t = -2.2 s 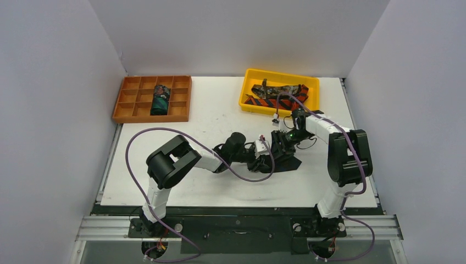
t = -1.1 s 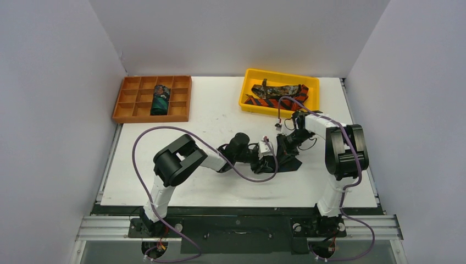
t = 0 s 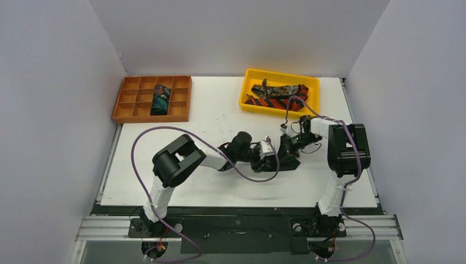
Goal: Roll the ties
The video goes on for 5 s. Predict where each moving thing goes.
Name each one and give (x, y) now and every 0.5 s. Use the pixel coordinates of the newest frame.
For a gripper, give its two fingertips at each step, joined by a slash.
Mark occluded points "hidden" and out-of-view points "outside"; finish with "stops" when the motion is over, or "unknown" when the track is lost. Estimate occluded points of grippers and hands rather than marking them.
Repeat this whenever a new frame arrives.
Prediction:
robot's right gripper: (274, 163)/(275, 164) (277, 165)/(278, 166) (276, 166)/(277, 166) (272, 154)/(280, 156) (272, 160)/(274, 160) (281, 161)/(283, 161) (285, 159)/(291, 160) (280, 154)/(288, 161) (277, 157)/(283, 164) (276, 161)/(283, 168) (273, 155)/(282, 162)

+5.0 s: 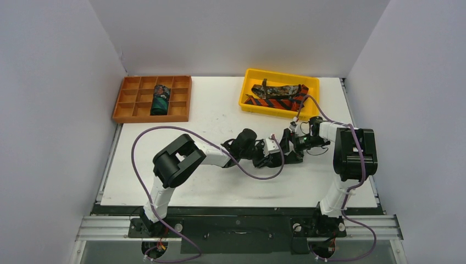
black tie: (282, 159) (281, 158) (281, 158) (280, 158) (274, 160) (268, 165) (266, 162) (264, 153) (262, 130) (253, 108) (247, 105)
robot's left gripper: (271, 158)/(272, 164) (271, 158)/(272, 164) (271, 158)/(272, 164) (271, 158)/(272, 164) (268, 156)/(271, 171) (264, 156)/(267, 175) (266, 164)/(267, 169) (257, 148)/(262, 168) (219, 110)/(233, 119) (229, 115)/(233, 108) (243, 115)/(244, 106)
robot's right gripper: (273, 155)/(282, 162) (277, 150)/(286, 157) (271, 151)/(280, 157) (273, 155)/(280, 160) (278, 159)/(279, 159) (271, 164)/(272, 164) (269, 160)/(270, 161) (269, 153)/(270, 153) (268, 131)/(269, 131) (259, 108)/(260, 109) (252, 107)/(253, 108)

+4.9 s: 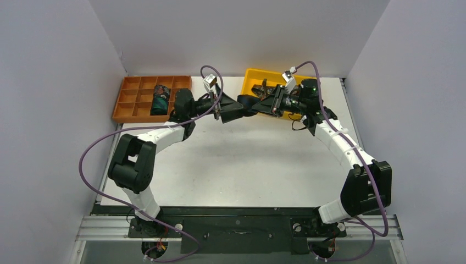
black tie: (248, 105) (245, 105) (244, 103) (242, 103) (242, 103) (240, 104) (211, 105) (187, 109) (181, 109) (177, 108) (177, 107)
robot's left gripper: (242, 115)/(243, 106) (244, 111)/(244, 102) (244, 108)/(245, 99) (245, 106)/(245, 98) (244, 104)/(244, 99) (242, 105)/(242, 100) (210, 106)/(215, 102) (182, 105)/(189, 103) (174, 106)/(182, 106) (172, 108)/(180, 107) (172, 109)/(184, 108)
robot's right gripper: (253, 107)/(253, 108) (249, 108)/(250, 108) (248, 105)/(249, 106) (246, 105)/(247, 106) (247, 106)/(247, 107) (246, 107)/(250, 111) (260, 105)/(270, 112) (262, 107)/(273, 113) stops

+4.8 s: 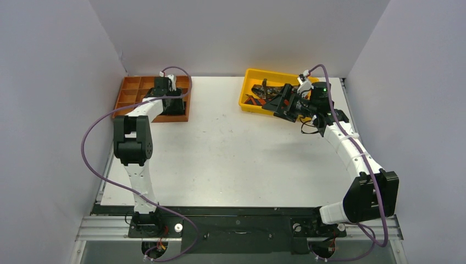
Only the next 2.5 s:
robot's left gripper: (172, 109)/(182, 108) (172, 108)/(185, 107) (170, 105)/(185, 104) (164, 93)/(183, 92) (160, 81)/(181, 81) (160, 128)/(181, 127)
robot's right gripper: (263, 106)/(274, 113) (263, 106)/(274, 113) (263, 106)/(273, 113) (264, 107)/(275, 113) (286, 108)/(302, 107) (308, 138)/(327, 135)

